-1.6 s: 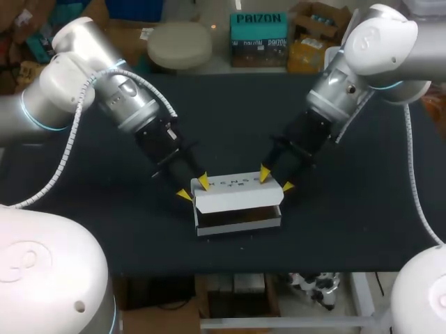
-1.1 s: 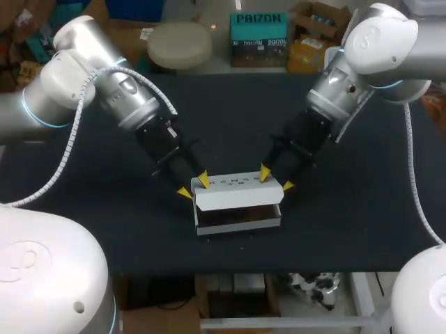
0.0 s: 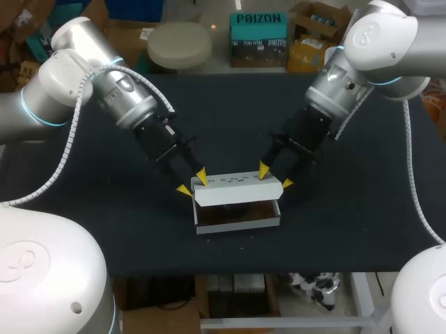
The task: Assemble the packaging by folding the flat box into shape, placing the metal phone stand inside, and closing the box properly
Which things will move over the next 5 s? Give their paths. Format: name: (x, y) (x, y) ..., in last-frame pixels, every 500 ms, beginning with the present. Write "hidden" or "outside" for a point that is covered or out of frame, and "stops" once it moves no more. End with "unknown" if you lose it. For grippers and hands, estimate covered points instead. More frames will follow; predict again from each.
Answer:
robot's left gripper: (195, 186) (195, 184) (194, 183) (194, 182) (193, 180) stops

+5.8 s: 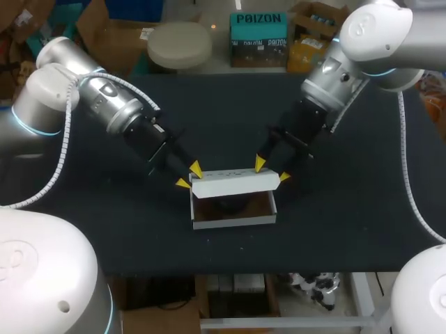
robot's left gripper: (192, 179) (193, 181) (193, 183) (193, 187) (193, 188) (192, 190) (192, 192) (192, 191) stops
robot's right gripper: (270, 174) (271, 175) (271, 177) (272, 180) (272, 181) (271, 183) (273, 184) (274, 183) (271, 183) stops

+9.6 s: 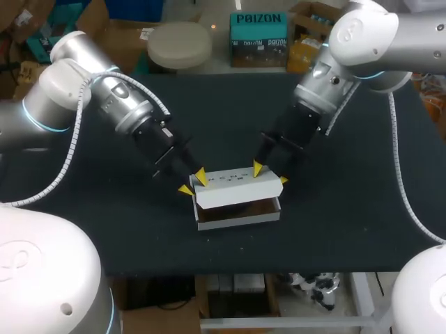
robot's left gripper: (196, 186) (196, 187) (195, 188) (195, 188) (193, 183) (198, 173) (206, 169) (215, 172) (220, 178) (220, 190) (218, 196)

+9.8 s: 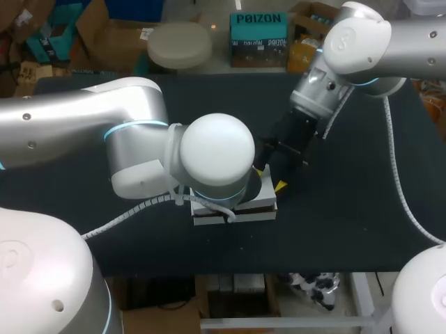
robot's left gripper: (221, 201) (220, 203) (220, 204) (220, 204) (220, 204) (220, 204) (219, 205) (217, 203) (200, 196) (203, 202) (204, 205)
robot's right gripper: (268, 184) (269, 183) (276, 183) (272, 192) (273, 192) (273, 195) (272, 196) (271, 197) (270, 197) (270, 198) (270, 201)

